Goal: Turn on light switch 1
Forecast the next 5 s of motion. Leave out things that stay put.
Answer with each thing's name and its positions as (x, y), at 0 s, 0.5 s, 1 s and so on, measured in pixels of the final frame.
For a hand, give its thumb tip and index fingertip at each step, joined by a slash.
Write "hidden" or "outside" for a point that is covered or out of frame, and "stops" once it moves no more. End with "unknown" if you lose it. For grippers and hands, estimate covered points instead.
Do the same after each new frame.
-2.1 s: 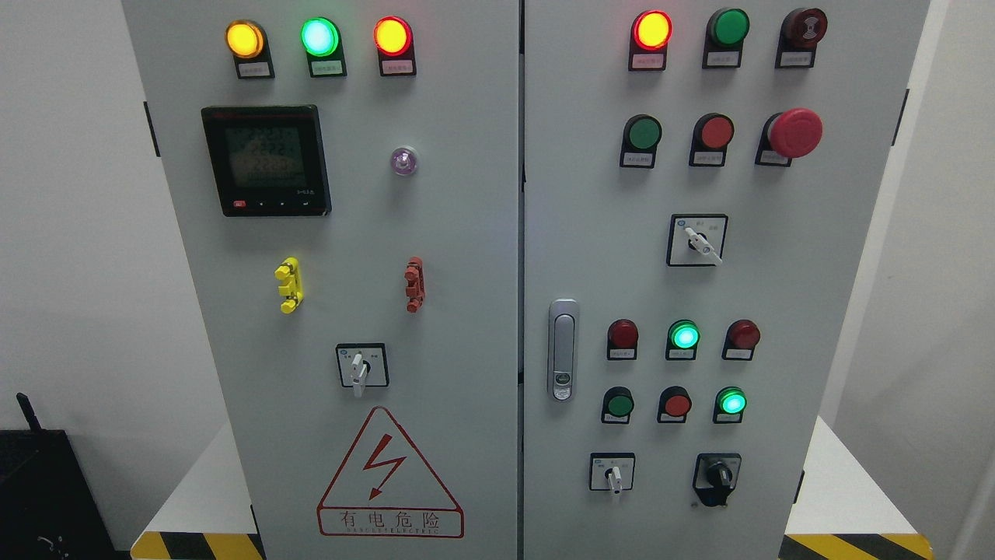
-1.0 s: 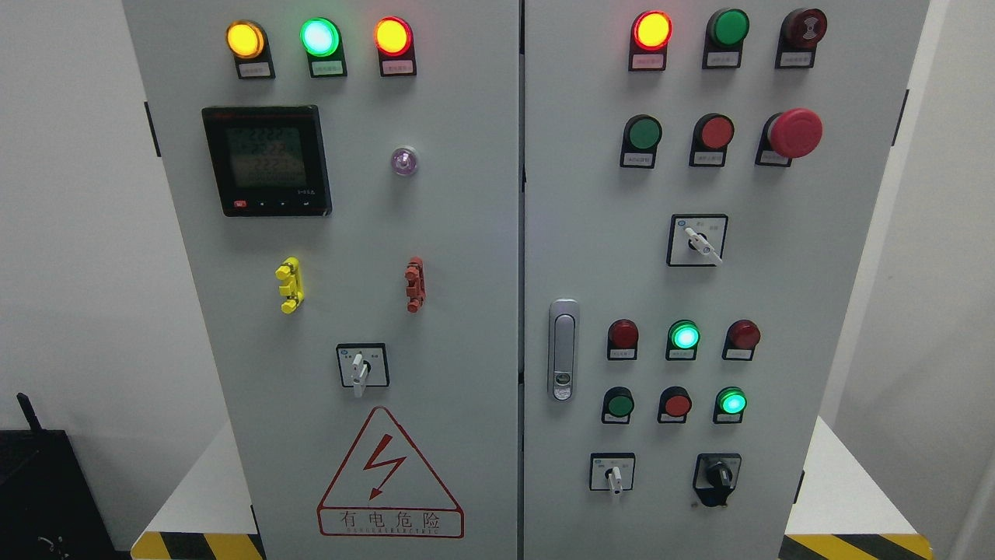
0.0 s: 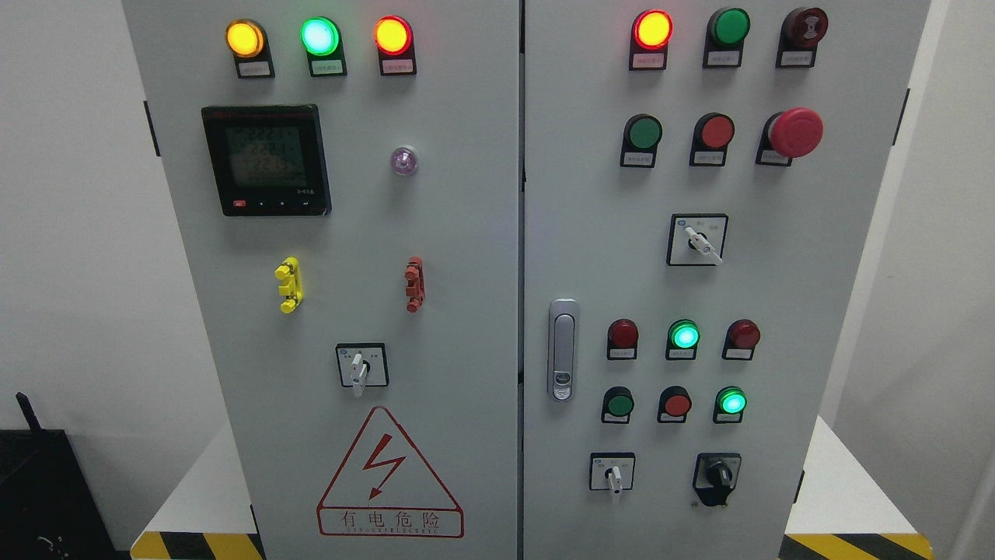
grey robot hand: outside outside (294, 509)/(275, 485) (314, 469)/(293, 449) (349, 438)/(325, 423) (364, 413)/(338, 404) (359, 400)/(333, 397) (355, 394)/(331, 397) (359, 388)/(337, 394) (364, 383)/(344, 390) (365, 376)/(347, 387)

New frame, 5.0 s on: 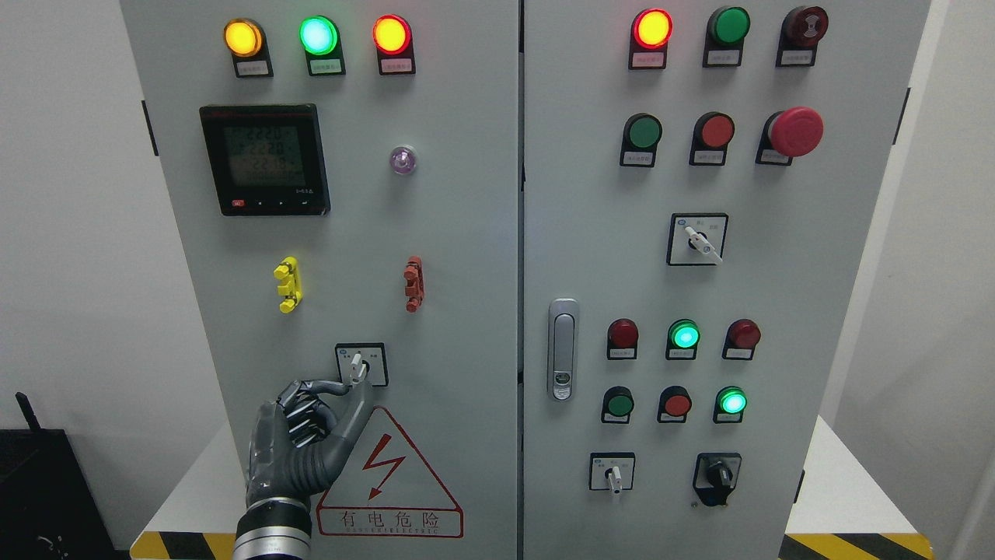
robot's left hand: (354, 408) (355, 405) (353, 400) (362, 399) (365, 399) stops

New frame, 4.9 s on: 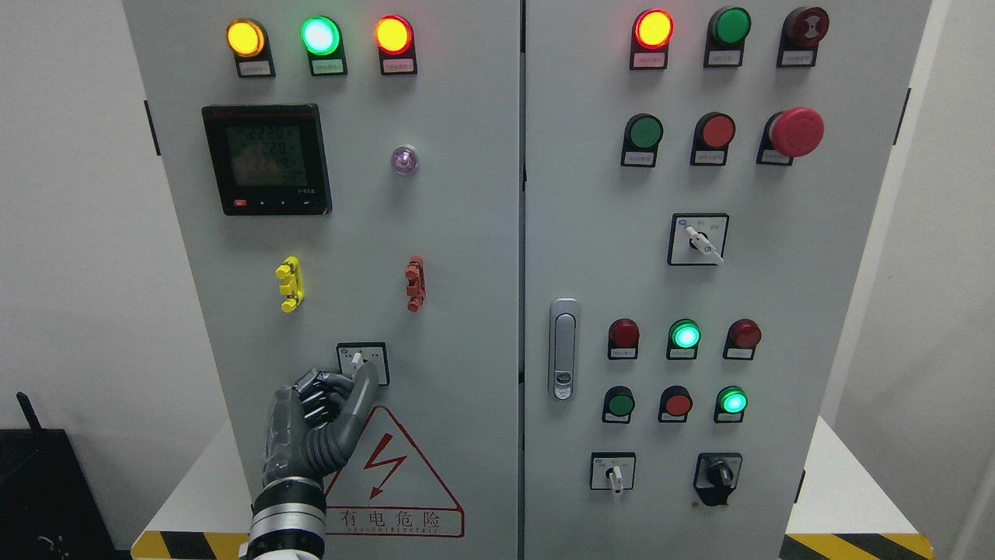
grey robot hand: (368, 364)/(353, 383) (368, 362)/(353, 383) (367, 361)/(350, 381) (366, 360)/(349, 381) (364, 359)/(348, 381) (373, 356)/(350, 381) (373, 368)/(354, 388) (359, 414)/(344, 429) outside outside outside

